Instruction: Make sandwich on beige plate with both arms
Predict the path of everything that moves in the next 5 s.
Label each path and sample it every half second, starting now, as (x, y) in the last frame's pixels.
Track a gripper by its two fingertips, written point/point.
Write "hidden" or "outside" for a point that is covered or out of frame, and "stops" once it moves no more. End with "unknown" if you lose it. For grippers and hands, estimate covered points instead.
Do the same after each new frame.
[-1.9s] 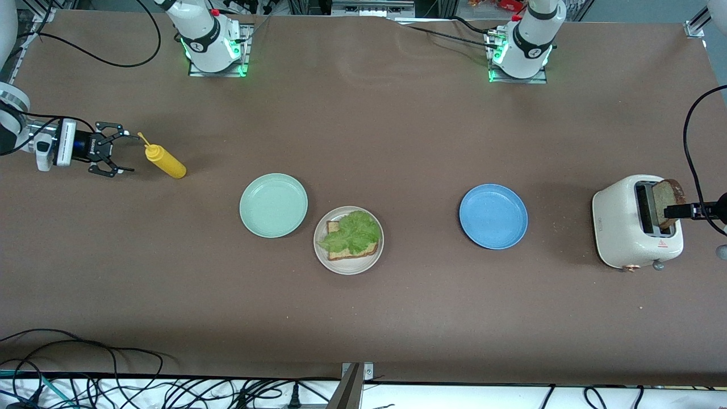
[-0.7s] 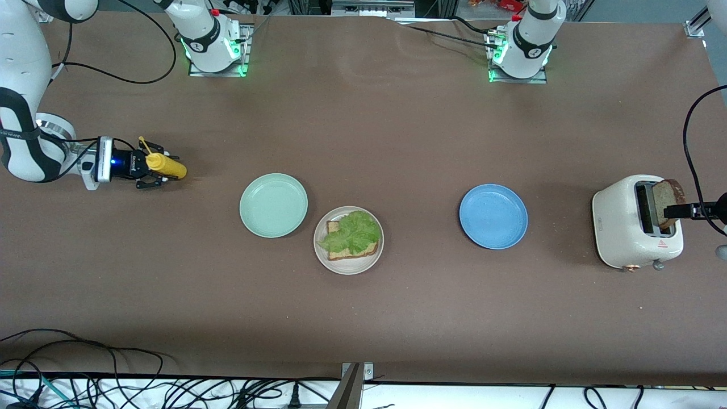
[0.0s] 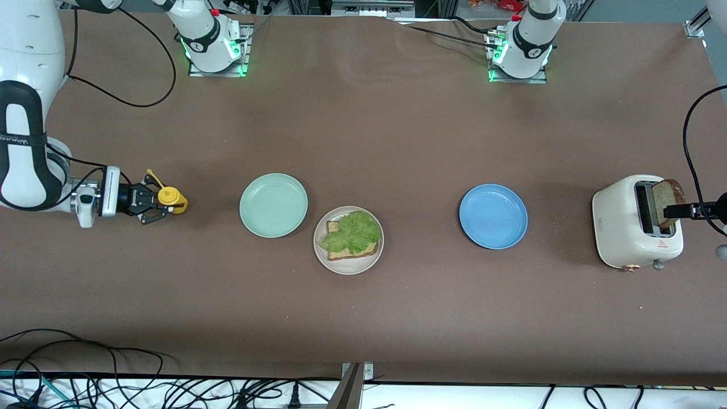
yellow mustard bottle: (171, 198) (194, 220) (219, 219) (244, 213) (264, 205) (284, 197) (276, 200) (264, 203) (184, 194) (134, 189) (125, 167)
slice of bread: (667, 203) (667, 203) (667, 203) (667, 203) (667, 203) (667, 203) (666, 203) (666, 203) (666, 204) (669, 207) (633, 204)
robot's left gripper: (666, 213)/(708, 212) (666, 213)/(708, 212) (666, 213)/(708, 212) (666, 212)/(708, 212) (666, 212)/(708, 212) (667, 213)/(708, 212) (663, 218)/(702, 216) (660, 212)/(690, 210) (670, 211)/(676, 211) (687, 212)/(691, 212) (655, 203)/(660, 203)
robot's right gripper: (184, 204)/(185, 198) (196, 226)/(196, 224) (226, 228)/(226, 226) (259, 219)/(259, 217) (272, 215)/(272, 214) (280, 205)/(280, 204) (279, 206)/(279, 205) (259, 211)/(259, 209) (191, 202)/(192, 200) (130, 187)/(130, 185) (141, 167)/(141, 165)

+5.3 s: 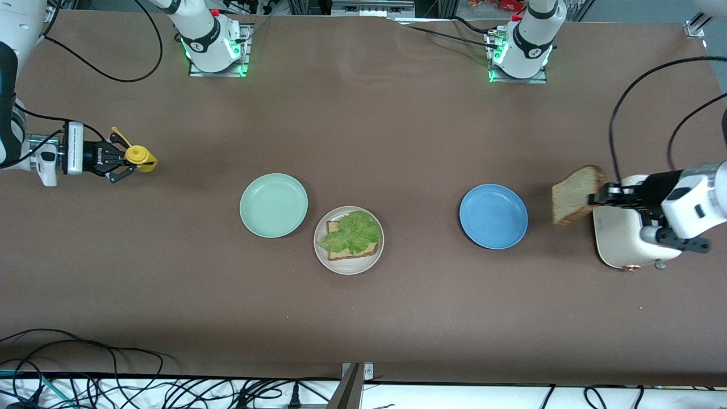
yellow mustard bottle: (141, 158) (163, 163) (168, 165) (171, 168) stops
slice of bread: (577, 195) (460, 202) (406, 197) (362, 204) (344, 218) (340, 222) (337, 226) (341, 232) stops
robot's left gripper: (586, 200)/(589, 201) (471, 211)/(472, 212) (402, 204)/(404, 205) (368, 212)/(370, 212) (349, 229)/(351, 228) (345, 229)/(347, 229) (348, 231)/(350, 230) (362, 245)/(370, 243) (378, 257)/(391, 254) (427, 266)/(452, 266) (499, 245)/(531, 247)
robot's right gripper: (153, 162)/(153, 160) (175, 166)/(175, 164) (187, 167)/(188, 165) (185, 173)/(185, 171) (181, 184)/(182, 166) (148, 183)/(150, 154) (97, 188)/(96, 157) (63, 190)/(64, 163) (54, 179)/(60, 161) (48, 165)/(66, 156) (33, 160)/(72, 154)

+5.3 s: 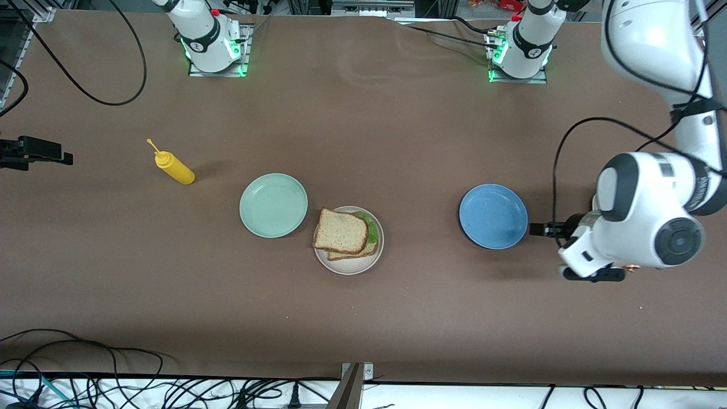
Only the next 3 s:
robot's left gripper: (532, 228)/(567, 230) (563, 206)/(602, 207) (600, 185)/(645, 186) (607, 169)/(652, 165) (608, 160)/(653, 156) (613, 160)/(655, 156) (624, 161)/(666, 157)
robot's right gripper: (30, 165)/(70, 160) (46, 156)/(89, 158) (53, 166)/(94, 169) (58, 160)/(99, 163) stops

